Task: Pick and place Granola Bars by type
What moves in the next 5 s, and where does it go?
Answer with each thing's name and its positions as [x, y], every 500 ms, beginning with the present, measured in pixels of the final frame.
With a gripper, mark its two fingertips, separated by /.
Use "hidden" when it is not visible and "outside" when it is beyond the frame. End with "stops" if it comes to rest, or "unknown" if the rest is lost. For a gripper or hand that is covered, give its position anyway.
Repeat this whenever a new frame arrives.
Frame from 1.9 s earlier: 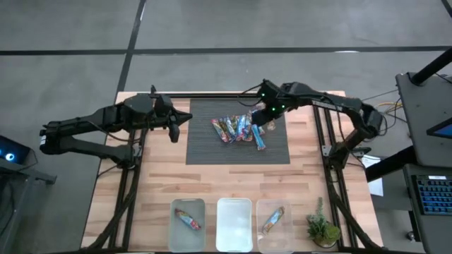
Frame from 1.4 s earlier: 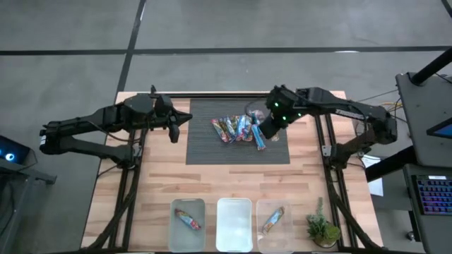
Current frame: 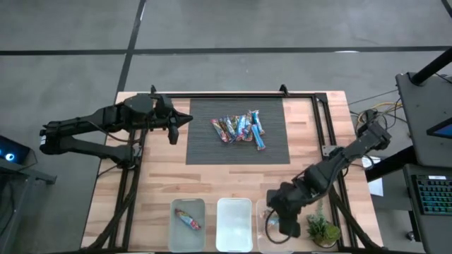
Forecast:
brown-wrapped granola bar: [278, 221] [276, 224] [271, 220] [267, 218] [266, 217] stops
robot's left gripper: [193, 118]/[193, 118] [193, 119]/[193, 119] [193, 121]/[193, 121] [193, 121]/[193, 121] [193, 122]/[193, 122] [193, 122]/[193, 122] [194, 121]/[194, 121] [194, 122]/[194, 122] [194, 122]/[194, 122] [194, 119]/[194, 119] [197, 107]/[200, 111]
robot's right gripper: [281, 223]/[281, 221] [277, 230]/[278, 228] [270, 222]/[272, 222] [270, 225]/[272, 225] [268, 225]/[274, 225] [267, 225]/[274, 224] [272, 222]/[274, 221] [269, 196]/[269, 196] [270, 154]/[270, 154] [272, 134]/[272, 134] [271, 132]/[271, 132]

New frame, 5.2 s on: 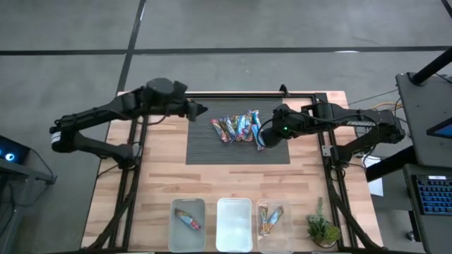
robot's left gripper: [203, 107]/[207, 109] [207, 109]/[213, 109] [213, 116]/[219, 116] [217, 118]/[224, 116] [217, 121]/[224, 119] [211, 125]/[218, 124] [210, 123]/[218, 122] [212, 126]/[219, 125] [213, 131]/[220, 129] stops

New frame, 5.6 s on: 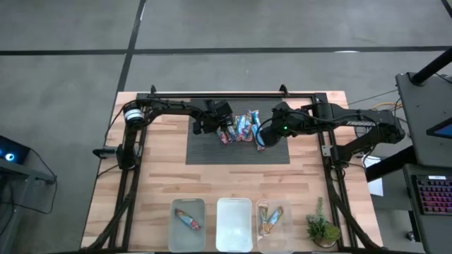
red-wrapped granola bar: [220, 132] [220, 132] [221, 132] [221, 132] [222, 130] [225, 127] [229, 128] [236, 138] [245, 147] [244, 175] [245, 192]
robot's left gripper: [215, 131]/[222, 129] [216, 131]/[221, 130] [217, 130]/[221, 129] [216, 129]/[221, 128] [216, 128]/[219, 127] [217, 124]/[221, 123] [226, 121]/[229, 121] [234, 134]/[235, 136] [246, 140]/[247, 142] [245, 172]/[244, 175] [244, 189]/[244, 192]
robot's right gripper: [269, 128]/[269, 128] [269, 128]/[269, 128] [269, 127]/[269, 127] [269, 127]/[269, 127] [269, 126]/[269, 126] [269, 126]/[269, 126] [269, 126]/[269, 126] [272, 122]/[272, 122] [276, 116]/[276, 116] stops

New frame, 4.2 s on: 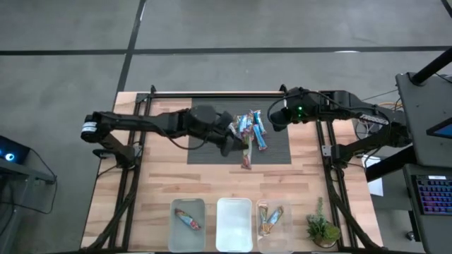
red-wrapped granola bar: [247, 150] [242, 187] [247, 193] [252, 197] [255, 204] [257, 211] [221, 196] [197, 201] [189, 217] [190, 228] [185, 227]
robot's left gripper: [247, 146]/[248, 148] [244, 183]/[243, 185] [244, 189]/[244, 192] [253, 191]/[253, 193] [273, 216]/[274, 218] [260, 207]/[261, 210] [222, 189]/[223, 192] [197, 197]/[199, 200] [189, 211]/[192, 214] [188, 224]/[191, 225] [182, 223]/[185, 224]

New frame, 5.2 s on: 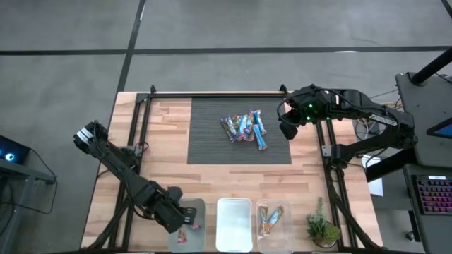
robot's left gripper: [179, 221]/[182, 222] [174, 221]/[178, 222] [175, 222]/[179, 222] [174, 223]/[178, 223] [175, 230]/[182, 232] [179, 231]/[182, 232] [191, 217]/[191, 217] [200, 173]/[200, 173] [187, 133]/[187, 133] [178, 118]/[178, 118] [178, 115]/[178, 115]
robot's right gripper: [279, 119]/[279, 119] [279, 119]/[279, 119] [279, 119]/[279, 119] [279, 119]/[279, 119] [279, 119]/[279, 119] [279, 119]/[279, 119] [279, 119]/[279, 119] [279, 119]/[279, 119] [278, 119]/[278, 119] [271, 111]/[271, 111] [265, 106]/[265, 106]

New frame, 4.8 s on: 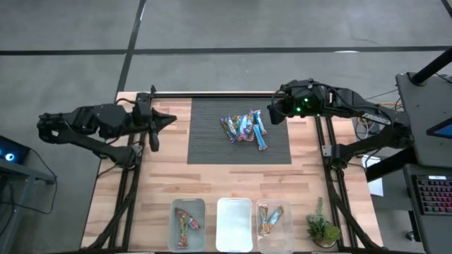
robot's left gripper: [177, 117]/[177, 117] [188, 117]/[188, 117] [194, 101]/[194, 101] [192, 98]/[192, 98] [192, 98]/[192, 98] [191, 100]/[192, 100] [191, 101]/[191, 101] stops
robot's right gripper: [268, 107]/[268, 107] [261, 101]/[261, 101] [265, 92]/[265, 92] [267, 88]/[268, 88] [264, 83]/[269, 80] [261, 93]/[269, 89] [262, 108]/[271, 103] [256, 117]/[265, 114] [254, 120]/[264, 118] stops

